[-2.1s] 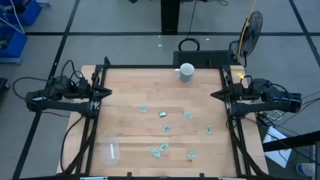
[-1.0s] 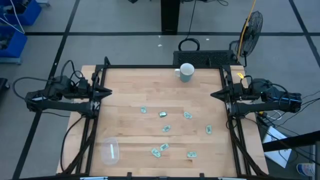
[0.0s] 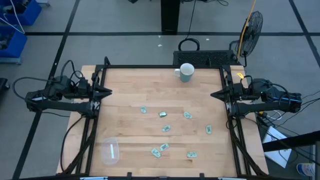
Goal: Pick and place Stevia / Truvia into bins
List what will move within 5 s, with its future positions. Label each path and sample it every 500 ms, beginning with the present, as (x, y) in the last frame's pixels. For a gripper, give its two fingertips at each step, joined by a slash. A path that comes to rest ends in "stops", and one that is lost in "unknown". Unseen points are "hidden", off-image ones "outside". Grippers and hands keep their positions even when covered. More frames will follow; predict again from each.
robot's left gripper: (113, 91)/(113, 93) (113, 88)/(113, 90) (116, 72)/(116, 74) (139, 74)/(140, 76) (139, 105)/(139, 106) (143, 106)/(144, 108) (141, 104)/(144, 109) (141, 104)/(142, 106) (138, 114)/(138, 115) (117, 146)/(117, 146) (107, 146)/(107, 146)
robot's right gripper: (211, 95)/(211, 95) (211, 95)/(211, 95) (211, 95)/(211, 95) (211, 94)/(211, 94) (203, 97)/(203, 97) (193, 101)/(193, 101) (191, 103)/(191, 103) (189, 98)/(189, 98) (189, 98)/(189, 98) (188, 99)/(188, 99) (186, 98)/(186, 98)

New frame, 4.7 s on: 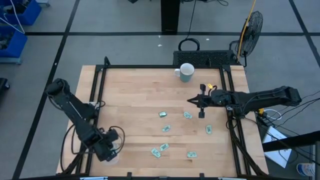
green sweetener packet: (187, 115) (187, 115) (187, 115) (187, 115) (187, 115) (186, 114) (183, 112) (179, 108) (174, 97) stops
robot's left gripper: (111, 147)/(111, 147) (107, 146)/(107, 146) (106, 144)/(108, 144) (109, 140)/(112, 141) (128, 110)/(128, 110) (128, 104)/(129, 105) (128, 100)/(129, 100) (139, 104)/(139, 104) (154, 103)/(156, 104) (167, 94)/(171, 98) (170, 93)/(173, 97)
robot's right gripper: (187, 100)/(187, 100) (186, 98)/(186, 98) (186, 105)/(186, 103) (188, 108)/(188, 104) (190, 110)/(190, 106) (186, 113)/(186, 109) (184, 113)/(185, 111) (175, 106)/(175, 106) (174, 94)/(174, 94) (175, 92)/(175, 92) (175, 92)/(175, 92)

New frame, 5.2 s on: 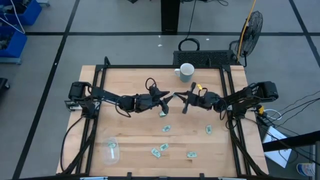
green sweetener packet: (174, 95) (172, 96) (170, 96) (165, 97) hidden hidden hidden hidden hidden (112, 152) (112, 152)
robot's left gripper: (170, 92)/(173, 96) (170, 92)/(173, 96) (173, 95)/(173, 96) (171, 97)/(171, 97) (137, 121)/(137, 122) (111, 152)/(111, 152) (109, 154)/(109, 154) (108, 151)/(110, 153) (116, 145)/(118, 147) (134, 121)/(136, 123) (142, 113)/(143, 116)
robot's right gripper: (174, 93)/(174, 93) (173, 96)/(173, 96) (173, 95)/(173, 95) (172, 101)/(173, 97) (174, 105)/(175, 100) (174, 104)/(175, 100) (174, 104)/(175, 100) (174, 104)/(175, 100) (171, 114)/(171, 109) (166, 112)/(167, 108) (164, 112)/(164, 108)

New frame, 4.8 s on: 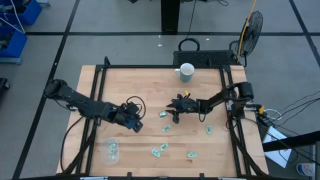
green sweetener packet with dark edge: (162, 114) (162, 114) (161, 114) (158, 118) (155, 122) (155, 122) (155, 121) (155, 118) hidden hidden hidden
robot's left gripper: (140, 116)/(142, 118) (142, 111)/(144, 113) (144, 113)/(146, 116) (154, 114)/(156, 116) (155, 116)/(156, 119) (156, 116)/(157, 119) (156, 116)/(157, 119) (156, 116)/(156, 119) (155, 117)/(156, 119) (151, 127)/(151, 127) (114, 156)/(114, 156)
robot's right gripper: (165, 110)/(166, 107) (164, 112)/(164, 109) (161, 112)/(161, 112) (159, 115)/(159, 115) (157, 119)/(157, 119) (157, 119)/(157, 119) (157, 119)/(157, 119) (157, 116)/(157, 116) (157, 117)/(157, 117) (157, 113)/(158, 109) (158, 115)/(159, 110)

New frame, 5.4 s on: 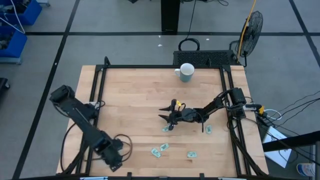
green sweetener packet: (166, 129) (166, 129) (166, 129) (166, 129) (166, 129) (166, 129) (166, 129) (166, 128) (165, 125) (164, 122) (164, 120)
robot's left gripper: (108, 162)/(108, 162) (99, 158)/(99, 159) (115, 155)/(115, 156) (119, 153)/(119, 154) (120, 156)/(121, 157) (123, 154)/(125, 156) (135, 142)/(137, 144) (153, 120)/(154, 122) (156, 120)/(157, 123) (163, 120)/(163, 124) (164, 120)/(164, 124)
robot's right gripper: (158, 114)/(159, 110) (158, 114)/(159, 110) (158, 114)/(159, 110) (158, 114)/(159, 110) (159, 117)/(159, 112) (172, 132)/(170, 127) (168, 132)/(167, 127) (169, 130)/(168, 126) (166, 127)/(166, 127) (167, 121)/(167, 121) (166, 120)/(166, 120)

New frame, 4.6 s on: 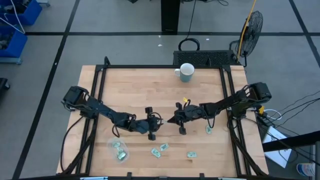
green sweetener packet: (165, 122) (164, 120) (164, 121) (163, 121) (162, 121) hidden hidden hidden hidden hidden (117, 148)
robot's left gripper: (163, 120)/(163, 124) (164, 119)/(164, 124) (164, 120)/(165, 125) (165, 121)/(165, 123) (164, 122)/(164, 122) (139, 134)/(139, 134) (117, 145)/(117, 145) (117, 145)/(118, 145) (128, 140)/(128, 141) (147, 126)/(147, 127) (151, 121)/(151, 122)
robot's right gripper: (167, 122)/(167, 122) (166, 121)/(166, 121) (166, 122)/(166, 122) (165, 120)/(165, 120) (165, 119)/(165, 115) (168, 118)/(168, 113) (168, 118)/(168, 113) (168, 118)/(168, 113) (174, 137)/(172, 132) (199, 122)/(200, 117) (209, 125)/(211, 121)

